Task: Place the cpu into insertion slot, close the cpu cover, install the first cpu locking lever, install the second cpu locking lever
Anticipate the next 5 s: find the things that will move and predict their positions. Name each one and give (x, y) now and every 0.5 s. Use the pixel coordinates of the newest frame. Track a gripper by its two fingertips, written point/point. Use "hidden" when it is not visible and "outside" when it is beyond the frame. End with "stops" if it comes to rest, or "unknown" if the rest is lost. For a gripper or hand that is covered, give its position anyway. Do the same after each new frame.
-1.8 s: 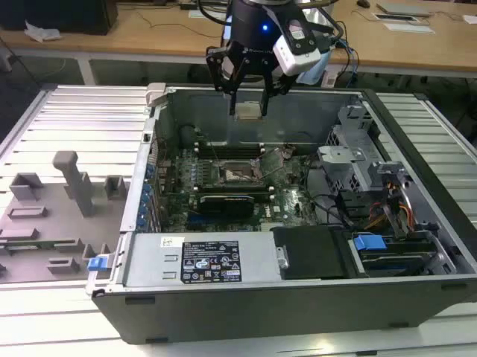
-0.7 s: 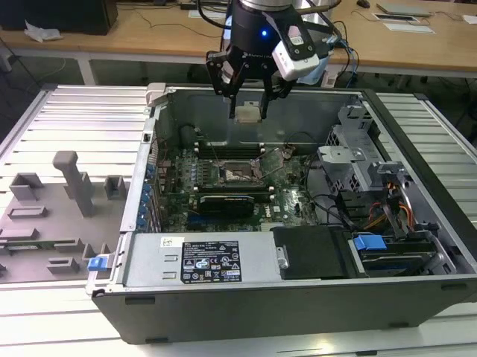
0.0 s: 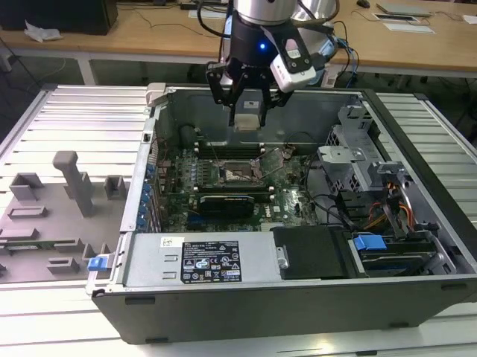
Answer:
silver square CPU: (247, 122) (246, 128) (246, 132) (245, 135) (245, 138) (245, 140) (245, 141) stops
gripper: (260, 124)/(234, 123) (259, 131)/(234, 130) (258, 134)/(233, 133) (258, 137)/(233, 136) (257, 141)/(233, 140) (258, 142)/(233, 140) (259, 144)/(234, 140) (259, 146)/(236, 140) (260, 147)/(237, 140) stops

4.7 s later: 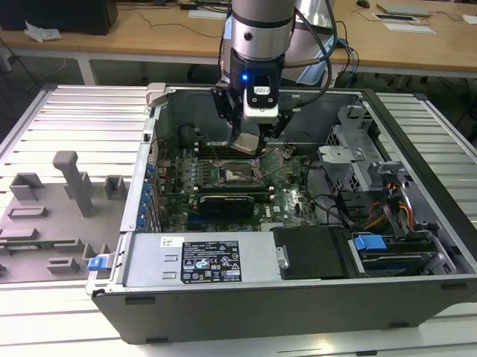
silver square CPU: (246, 144) (246, 144) (246, 145) (246, 146) (247, 147) (247, 148) (247, 149) (248, 151) (248, 153) (249, 155) (249, 158)
gripper: (260, 149)/(238, 140) (260, 150)/(240, 140) (260, 152)/(241, 141) (260, 153)/(242, 141) (260, 155)/(243, 142) (260, 157)/(245, 142) (259, 159)/(247, 144) (258, 161)/(249, 145) (257, 164)/(251, 148) (256, 168)/(252, 151) (254, 170)/(251, 154)

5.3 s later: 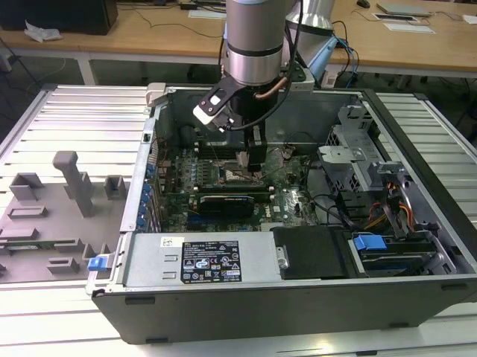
silver square CPU: (250, 159) (249, 160) (248, 160) (247, 161) (244, 161) (242, 162) (241, 164) (239, 166) stops
gripper: (254, 171)/(251, 154) (253, 171)/(251, 155) (252, 173)/(250, 157) (250, 172)/(249, 156) (248, 171)/(246, 155) (245, 172)/(243, 157) (243, 173)/(241, 158) (241, 176)/(240, 160) (240, 178)/(239, 162) stops

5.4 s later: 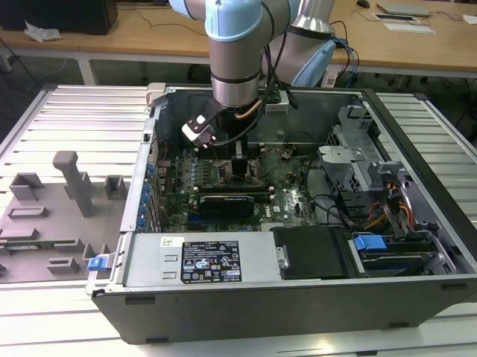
gripper: (240, 180)/(238, 165) (240, 180)/(238, 165) (240, 181)/(238, 164) (237, 181)/(236, 164) (233, 181)/(232, 163) (233, 178)/(232, 161) (230, 178)/(229, 161) (227, 179)/(226, 161) (227, 177)/(226, 159) (227, 173)/(226, 156) (224, 174)/(224, 156)

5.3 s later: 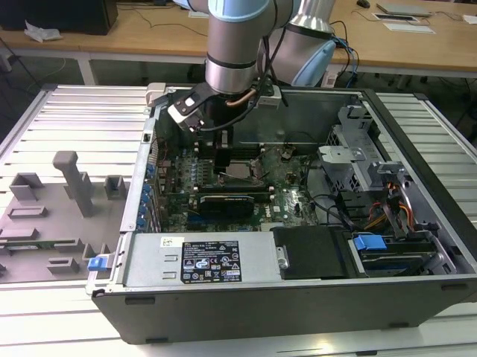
gripper: (220, 174)/(220, 156) (219, 174)/(219, 156) (218, 174)/(218, 156) (216, 174)/(216, 156) (216, 175)/(216, 157) (218, 175)/(218, 157) (222, 174)/(222, 156) (229, 174)/(228, 156) (232, 174)/(231, 157) (236, 175)/(234, 157) (238, 176)/(235, 158)

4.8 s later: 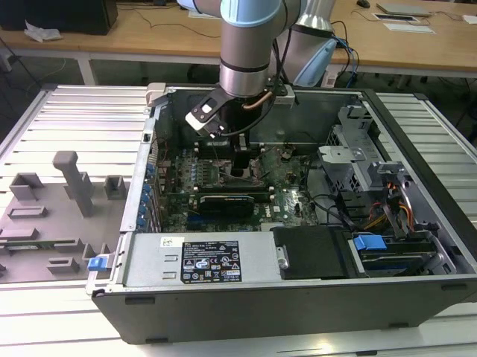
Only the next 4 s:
gripper: (237, 176)/(234, 158) (240, 176)/(236, 158) (240, 176)/(236, 158) (239, 171)/(237, 165) (238, 168)/(238, 168) (240, 169)/(240, 168) stops

